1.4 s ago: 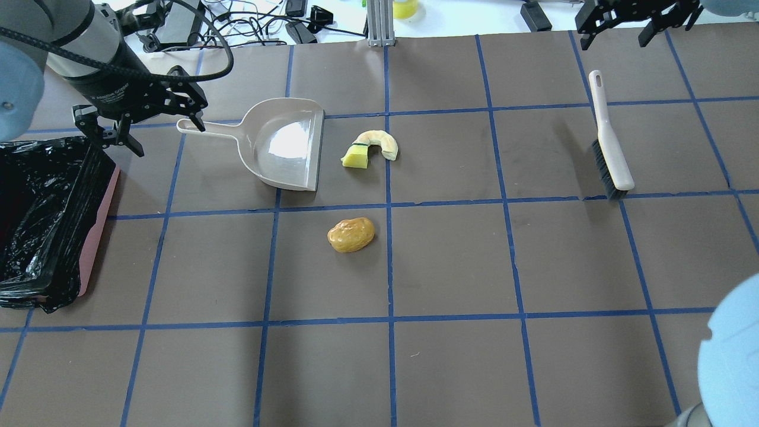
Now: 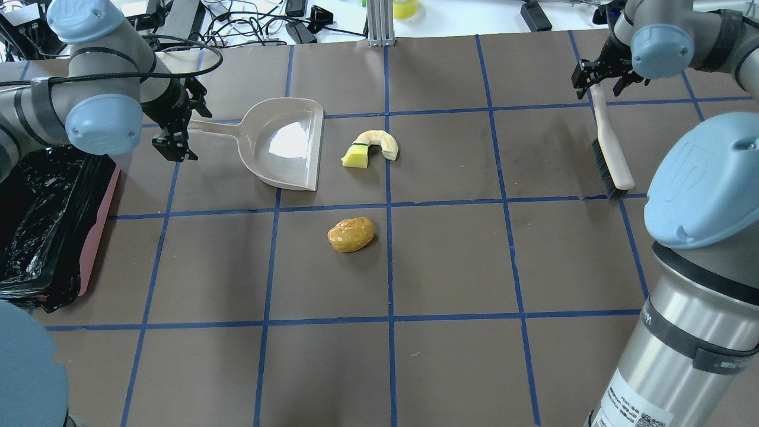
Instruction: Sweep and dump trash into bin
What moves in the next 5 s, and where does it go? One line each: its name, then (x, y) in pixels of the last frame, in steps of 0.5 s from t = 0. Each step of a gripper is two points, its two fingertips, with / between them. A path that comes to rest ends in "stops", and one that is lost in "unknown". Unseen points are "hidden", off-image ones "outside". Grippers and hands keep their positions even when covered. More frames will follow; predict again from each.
beige dustpan: (275, 141) (275, 141) (275, 141) (275, 141) (273, 139) (260, 142) (268, 140) (275, 138) stops
white hand brush with black bristles: (608, 140) (608, 140) (608, 140) (609, 139) (609, 135) (584, 126) (530, 129) (476, 132) (434, 132) (402, 129) (371, 127)
yellow-green sponge piece: (355, 155) (355, 155) (355, 155) (355, 155) (355, 155) (355, 155) (355, 155) (355, 155) (351, 156) (345, 157) (338, 158)
pale curved pastry piece: (378, 144) (378, 144) (378, 144) (378, 144) (378, 144) (378, 144) (378, 144) (378, 144) (371, 141) (357, 136) (343, 131)
robot's left gripper: (195, 158)/(208, 120) (203, 138)/(213, 102) (209, 142)/(219, 107) (211, 145)/(219, 114) (212, 132)/(215, 119) (196, 131)/(200, 118) (213, 132)/(216, 119) stops
robot's right gripper: (581, 97)/(615, 94) (577, 101)/(607, 98) (584, 100)/(611, 96) (589, 97)/(604, 95) (587, 92)/(598, 90) (573, 76)/(584, 77) (517, 74)/(529, 77) (472, 83)/(483, 86) (444, 88)/(455, 91) (418, 83)/(429, 87) (384, 84)/(395, 89)

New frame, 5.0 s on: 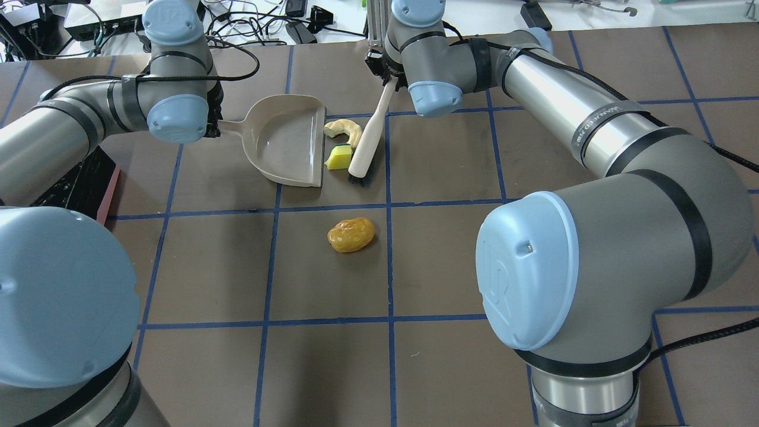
beige dustpan: (279, 139) (279, 139) (279, 140) (278, 141) (277, 141) (277, 146) (274, 164) (271, 181) (266, 200) (270, 213) (273, 217)
white hand brush with black bristles: (372, 127) (344, 133) (323, 135) (305, 139) (312, 140) (350, 146) (395, 177) (423, 207) (421, 233) (408, 234) (396, 230)
yellow-green sponge piece: (339, 158) (317, 157) (297, 157) (280, 159) (277, 160) (282, 166) (279, 182) (276, 199) (270, 218) (276, 231) (280, 235)
pale curved pastry piece: (344, 132) (330, 127) (316, 124) (310, 125) (310, 125) (309, 130) (309, 148) (306, 166) (301, 184) (304, 194) (308, 197)
robot's left gripper: (216, 136)/(218, 123) (216, 136)/(218, 124) (216, 137)/(219, 124) (216, 136)/(218, 124) (215, 136)/(218, 124) (215, 138)/(218, 126) (209, 143)/(212, 130) (207, 176)/(211, 163) (196, 193)/(200, 179) (201, 210)/(204, 196) (205, 217)/(208, 203)
robot's right gripper: (386, 84)/(396, 89) (361, 87)/(372, 92) (338, 87)/(349, 92) (318, 93)/(329, 98) (319, 91)/(331, 95) (371, 85)/(383, 89) (430, 110)/(443, 114) (450, 160)/(463, 165) (447, 177)/(459, 183) (434, 180)/(445, 186) (419, 175)/(431, 180)

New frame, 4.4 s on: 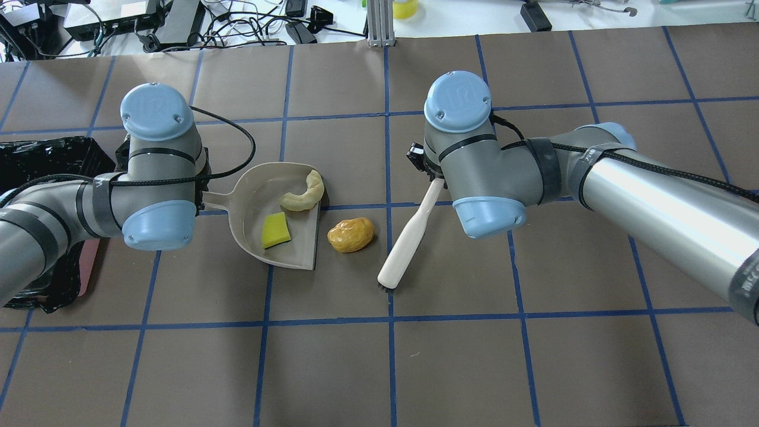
beige dustpan: (269, 212) (272, 217) (273, 217) (273, 217) (273, 217) (273, 217) (273, 216) (274, 214) (277, 197) (280, 177) (249, 142)
white hand brush with black bristles: (410, 235) (399, 231) (379, 224) (356, 210) (331, 198) (313, 197) (322, 196) (349, 188) (434, 166) (532, 142) (596, 128)
yellow-green sponge piece: (275, 230) (279, 234) (280, 235) (280, 235) (270, 236) (259, 235) (259, 234) (261, 232) (264, 217) (267, 200) (237, 169)
pale curved pastry piece: (304, 193) (308, 197) (308, 197) (308, 197) (295, 191) (291, 189) (293, 189) (294, 188) (296, 169) (298, 146) (269, 111)
golden-brown bread roll: (351, 235) (351, 235) (348, 234) (328, 226) (299, 215) (281, 212) (283, 213) (285, 213) (286, 196) (287, 175) (253, 140)
robot's left gripper: (200, 207)/(203, 193) (205, 216)/(208, 202) (205, 217)/(207, 203) (204, 216)/(207, 202) (204, 215)/(207, 201) (204, 214)/(206, 200) (204, 214)/(207, 200) (205, 213)/(208, 199) (215, 206)/(217, 192) (224, 198)/(225, 183) (174, 159)/(175, 144)
robot's right gripper: (435, 179)/(447, 185) (422, 176)/(434, 182) (402, 169)/(413, 175) (378, 153)/(389, 158) (353, 139)/(365, 144) (333, 134)/(345, 139) (339, 134)/(351, 138) (360, 135)/(373, 138) (423, 110)/(436, 113) (525, 84)/(538, 85) (580, 77)/(592, 77)

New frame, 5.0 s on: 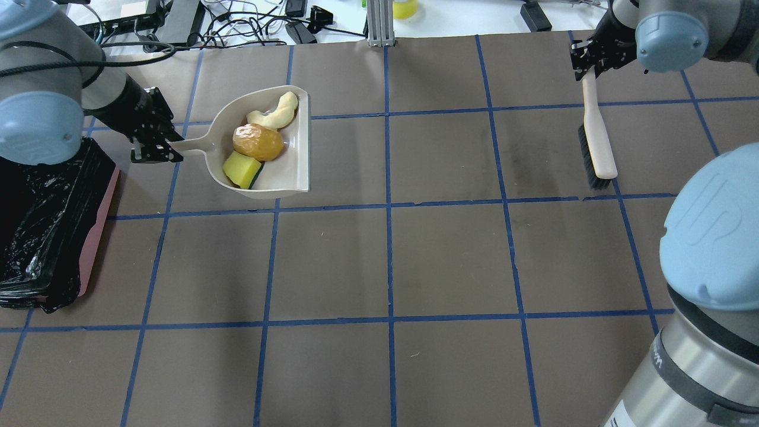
beige dustpan: (254, 144) (164, 121) (56, 157) (8, 192) (7, 193) (8, 191) (10, 186) (10, 182) (5, 166) (11, 156) (22, 150)
yellow-green sponge piece: (242, 170) (156, 152) (46, 181) hidden hidden hidden hidden (18, 216) (19, 207) hidden hidden
pale curved pastry piece: (274, 113) (191, 90) (94, 124) (25, 170) (11, 182) (7, 185) (14, 181) (13, 177) (10, 172) (21, 172) (40, 175)
golden-brown bread roll: (257, 141) (171, 122) (62, 155) (2, 200) hidden hidden (7, 204) (45, 208) (53, 210) stops
robot's left gripper: (178, 161)/(179, 146) (91, 139)/(93, 123) outside outside outside outside outside outside outside outside outside
robot's right gripper: (579, 77)/(591, 77) (584, 69)/(596, 68) (589, 77)/(601, 77) (588, 81)/(600, 81) (587, 84)/(598, 84) (585, 87)/(597, 87) (582, 87)/(602, 87) (582, 83)/(609, 82) (588, 73)/(619, 73) (556, 69)/(591, 68) (543, 69)/(582, 68)

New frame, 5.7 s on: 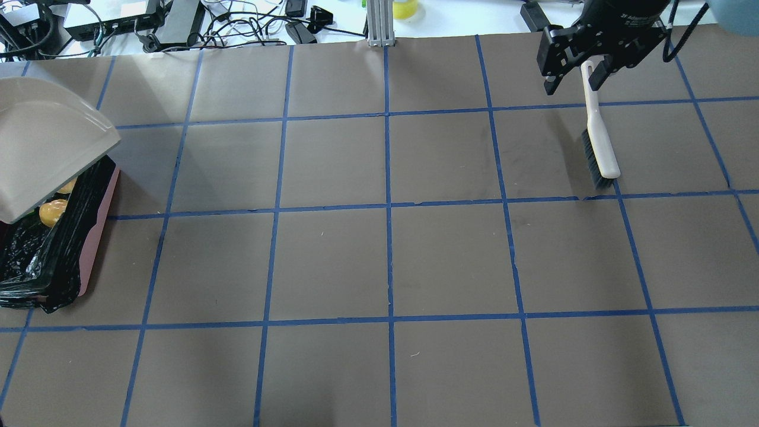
beige dustpan: (36, 142) (105, 140) (175, 137) (245, 134) (259, 140) (265, 145) stops
robot's left gripper: outside (46, 95)/(57, 80) (132, 115)/(136, 101) (179, 130)/(182, 117) (197, 137)/(200, 124) (201, 141)/(204, 129) (202, 141)/(205, 129) (203, 142)/(206, 130) (203, 144)/(205, 132) (198, 146)/(202, 125) (186, 134)/(196, 102)
robot's right gripper: (548, 90)/(590, 86) (551, 93)/(583, 89) (538, 97)/(600, 89) (537, 106)/(599, 98) (537, 107)/(599, 99) (539, 108)/(601, 100) (539, 110)/(601, 102) (540, 111)/(602, 103) stops

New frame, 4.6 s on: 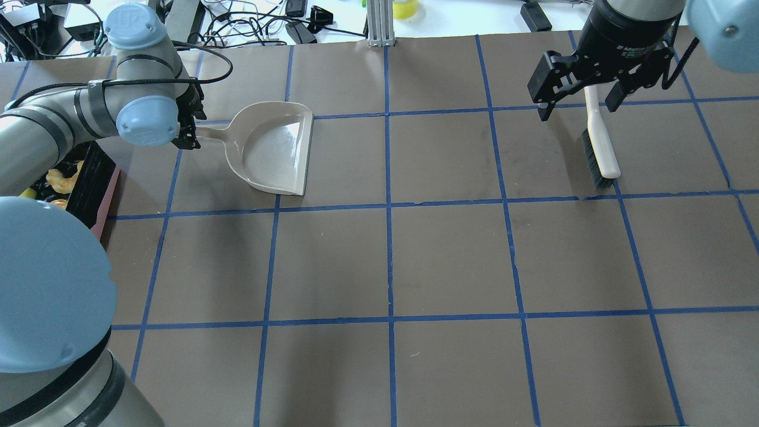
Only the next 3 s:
robot's left gripper: (197, 146)/(201, 123) (183, 130)/(195, 98) (153, 100)/(192, 72) (158, 117)/(205, 96) (157, 123)/(212, 105) (160, 133)/(219, 127) (177, 139)/(235, 136)

